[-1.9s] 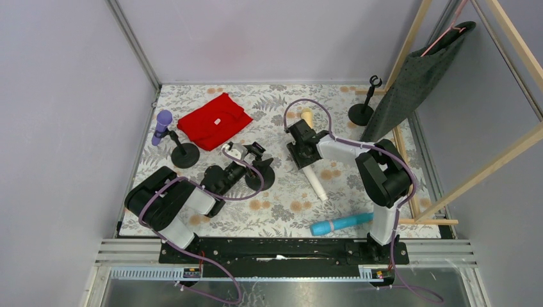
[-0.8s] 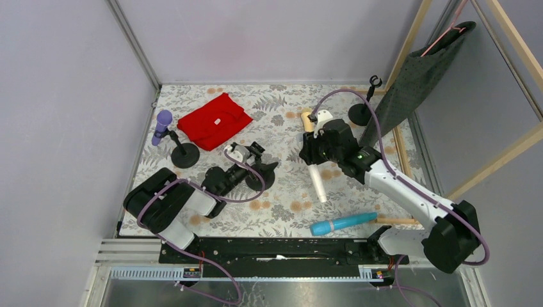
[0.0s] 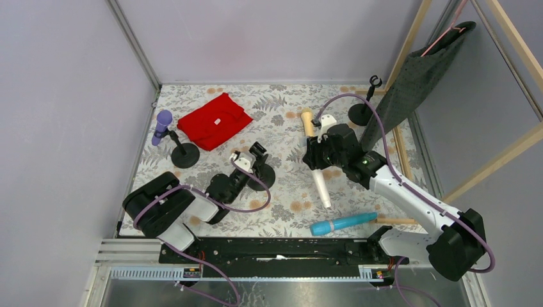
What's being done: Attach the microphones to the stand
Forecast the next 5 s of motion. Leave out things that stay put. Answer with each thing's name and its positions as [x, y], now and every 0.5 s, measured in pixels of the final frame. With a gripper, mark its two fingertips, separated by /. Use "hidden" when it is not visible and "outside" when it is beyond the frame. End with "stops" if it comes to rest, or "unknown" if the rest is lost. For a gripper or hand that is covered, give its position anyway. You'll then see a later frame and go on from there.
white microphone: [318, 176] [320, 170] [328, 160] [326, 153] [310, 152] [301, 156] [296, 159] [296, 161] [297, 163] [297, 166] [296, 169]
black microphone stand: [260, 170] [264, 172] [275, 186] stops
robot's left gripper: [262, 150]/[268, 153] [270, 154]/[274, 158] [288, 176]/[291, 182] [294, 186]/[296, 193] stops
robot's right gripper: [305, 159]/[313, 155] [308, 154]/[317, 151] [319, 146]/[327, 142] [319, 138]/[325, 132] [302, 135]/[309, 131] [287, 141]/[294, 137] [287, 143]/[294, 139] [285, 149]/[291, 144] [287, 153]/[293, 148] [285, 157]/[292, 152] [285, 159]/[291, 154]

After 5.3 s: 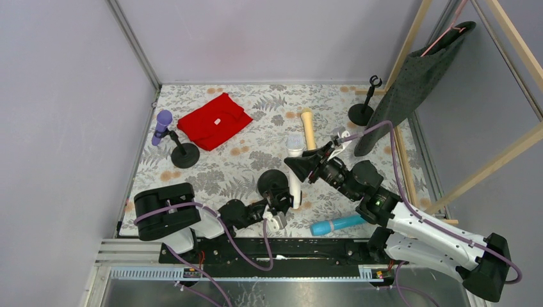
white microphone: [295, 170] [297, 173] [296, 175] [295, 180] [294, 185] [294, 186] [294, 188] [294, 188] [290, 182] [281, 167] [266, 151]
black microphone stand: [278, 188] [278, 188] [278, 188] [278, 188] [278, 188] [278, 188] [278, 188] [278, 188] [275, 185] [272, 182] [265, 178]
robot's left gripper: [296, 187]/[298, 193] [296, 187]/[299, 193] [296, 187]/[299, 193] [296, 187]/[299, 193] [296, 186]/[298, 192] [295, 186]/[298, 192] [295, 184]/[298, 190] [295, 184]/[297, 190] [291, 179]/[295, 184] [285, 173]/[289, 178] [271, 154]/[276, 156]
robot's right gripper: [284, 161]/[291, 156] [286, 163]/[292, 158] [285, 167]/[291, 162] [284, 172]/[290, 167] [283, 176]/[290, 171] [284, 177]/[290, 173] [284, 178]/[290, 174] [284, 179]/[290, 174] [277, 171]/[287, 166] [278, 170]/[293, 161] [299, 182]/[316, 175]

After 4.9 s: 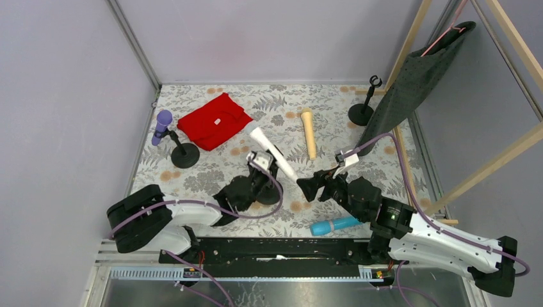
white microphone: [271, 152] [226, 145] [191, 142] [179, 145] [182, 146] stops
black microphone stand: [269, 179] [238, 171] [210, 166] [198, 165] stops
robot's left gripper: [274, 158]/[279, 160] [231, 145]/[236, 144] [195, 146]/[201, 144] [179, 152]/[191, 146] [173, 157]/[194, 143] [182, 165]/[202, 150] [202, 173]/[221, 159] [241, 175]/[263, 169] [253, 170]/[275, 168] [250, 169]/[273, 170] [246, 172]/[269, 173]
robot's right gripper: [297, 179]/[314, 172] [302, 184]/[318, 178] [302, 186]/[319, 180] [301, 188]/[318, 182] [300, 189]/[317, 183] [301, 188]/[318, 183] [302, 188]/[319, 182] [308, 186]/[327, 182] [320, 170]/[340, 171] [317, 128]/[337, 132] [356, 108]/[373, 118]

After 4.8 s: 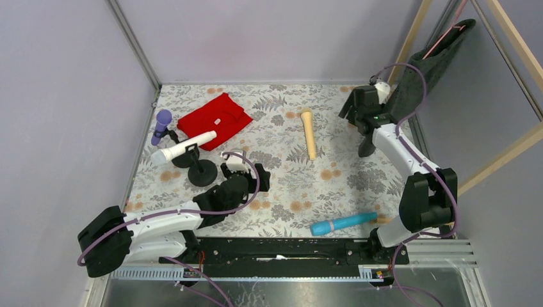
black microphone stand: [365, 104] [365, 104] [364, 104] [362, 104] [359, 103] [313, 124] [280, 153] [278, 186] [283, 188] stops
robot's left gripper: [246, 172]/[269, 172] [245, 172]/[268, 172] [242, 170]/[264, 170] [241, 169]/[263, 168] [241, 168]/[263, 168] [241, 159]/[261, 161] [233, 160]/[254, 164] [228, 165]/[250, 168] [231, 165]/[252, 170] [251, 180]/[268, 193] [264, 178]/[281, 194]
robot's right gripper: [346, 112]/[364, 120] [358, 100]/[375, 109] [360, 95]/[376, 102] [369, 89]/[376, 91] [365, 88]/[371, 89] [316, 85]/[321, 83] [272, 139]/[275, 134] [272, 179]/[275, 173] [280, 186]/[289, 167] [308, 167]/[325, 157] [313, 156]/[333, 155]

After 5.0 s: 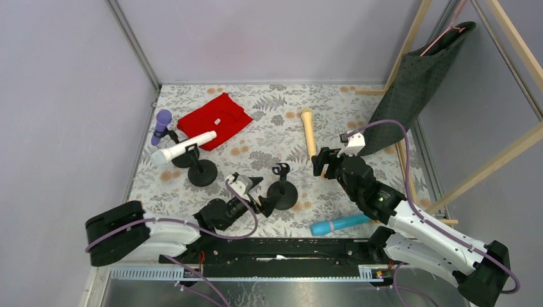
yellow microphone: [309, 133] [309, 133] [309, 133] [309, 133] [309, 133] [309, 133] [309, 133] [311, 134] [315, 124] [310, 118] [296, 119]
black microphone stand: [283, 189] [283, 189] [283, 189] [278, 192] [268, 197] [265, 199] [265, 199] [265, 198] [268, 196] [275, 194] [283, 193]
robot's left gripper: [264, 178]/[281, 194] [276, 167]/[294, 181] [284, 171]/[291, 176] [279, 173]/[284, 177] [268, 180]/[273, 184] [266, 181]/[270, 185] [266, 181]/[270, 185] [265, 181]/[269, 184] [269, 179]/[273, 182] [277, 172]/[281, 175] [281, 171]/[286, 173]
robot's right gripper: [313, 156]/[333, 155] [314, 157]/[334, 155] [315, 158]/[335, 155] [310, 145]/[330, 144] [302, 122]/[319, 122] [300, 123]/[315, 122] [303, 127]/[314, 125] [307, 132]/[315, 131] [307, 110]/[315, 107] [317, 105]/[324, 97] [288, 120]/[290, 108]

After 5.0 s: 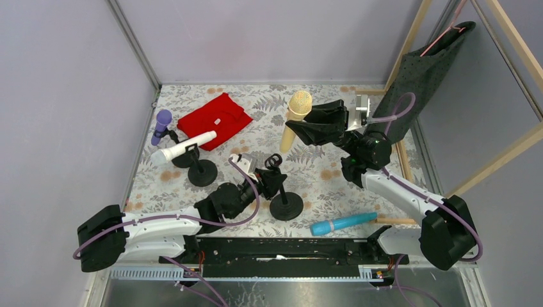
yellow microphone: [294, 120] [289, 122] [286, 126] [284, 129] [283, 131] [283, 135] [284, 142] [288, 148] [293, 151] stops
black microphone stand: [283, 193] [287, 194] [290, 194] [291, 194] [292, 194] [289, 196] [286, 199] [280, 199] [272, 195] [268, 194] [261, 194]
robot's left gripper: [281, 171]/[286, 174] [285, 171]/[289, 173] [286, 171]/[290, 173] [287, 170]/[291, 172] [289, 169]/[292, 172] [288, 171]/[292, 173] [284, 176]/[287, 179] [281, 175]/[285, 178] [276, 173]/[280, 176] [272, 172]/[277, 176] [271, 173]/[275, 177]
robot's right gripper: [287, 120]/[290, 107] [280, 125]/[281, 111] [279, 128]/[280, 114] [277, 131]/[278, 117] [276, 132]/[276, 119] [276, 136]/[277, 123] [277, 147]/[279, 134] [281, 148]/[285, 136] [286, 153]/[290, 141] [288, 155]/[293, 144] [287, 151]/[293, 141]

